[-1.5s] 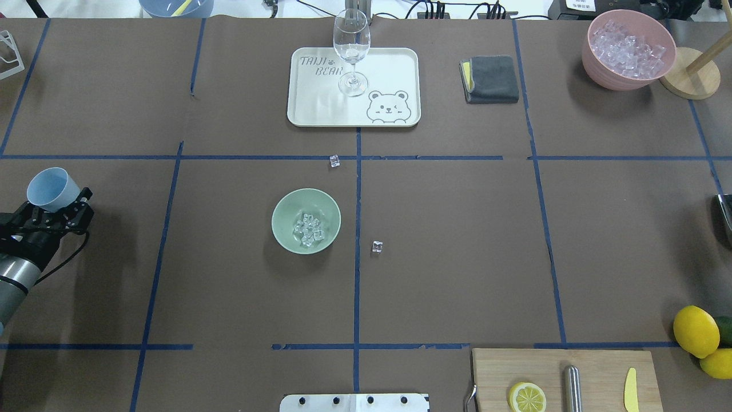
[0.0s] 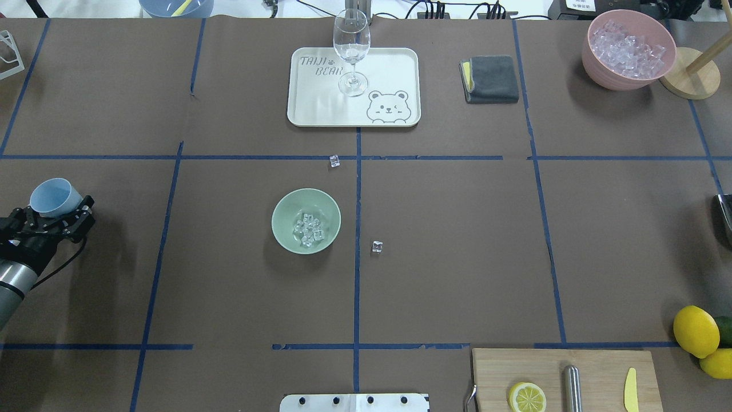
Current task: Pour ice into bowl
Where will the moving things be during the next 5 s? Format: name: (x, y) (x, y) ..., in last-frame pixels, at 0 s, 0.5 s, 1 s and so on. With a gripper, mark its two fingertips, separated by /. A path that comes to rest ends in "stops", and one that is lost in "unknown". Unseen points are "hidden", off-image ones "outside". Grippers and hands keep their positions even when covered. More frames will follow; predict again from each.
robot's left gripper: (51, 196)/(90, 199) (39, 190)/(80, 192) (19, 176)/(62, 177) (28, 162)/(73, 170) (1, 120)/(49, 139) outside/(12, 122) outside outside outside stops
robot's right gripper: outside outside outside outside outside outside outside outside (688, 124)/(729, 113) (555, 133)/(597, 128) (428, 157)/(477, 155)

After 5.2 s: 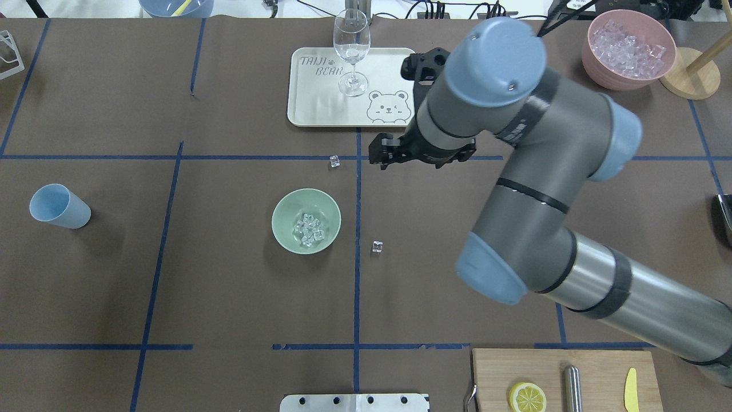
green bowl with ice: (307, 221) (307, 221) (307, 221) (305, 221) (306, 222) (328, 213) (423, 189) (521, 183) (557, 195) (593, 207) (616, 215)
robot's right gripper: (383, 165)/(432, 163) (313, 184)/(360, 184) (314, 211)/(356, 210) (327, 219)/(352, 218) (336, 223)/(338, 223) (357, 212)/(359, 212) (453, 180)/(455, 180) (575, 174)/(577, 174) (629, 196)/(630, 196) (642, 209)/(644, 209) (636, 197)/(658, 191)

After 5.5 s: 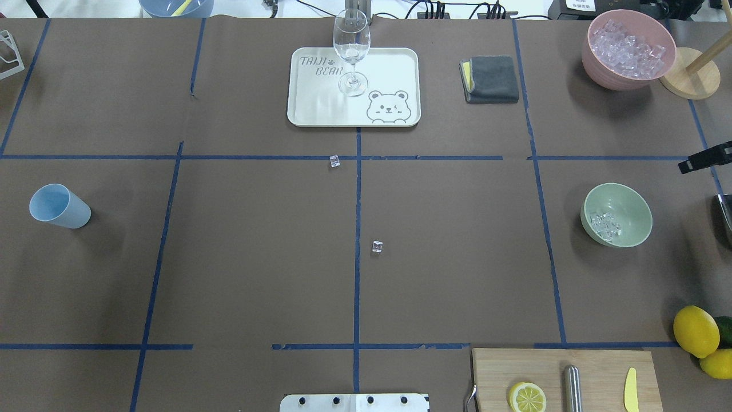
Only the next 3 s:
robot's right gripper: (680, 169)/(716, 160) outside outside outside outside stops

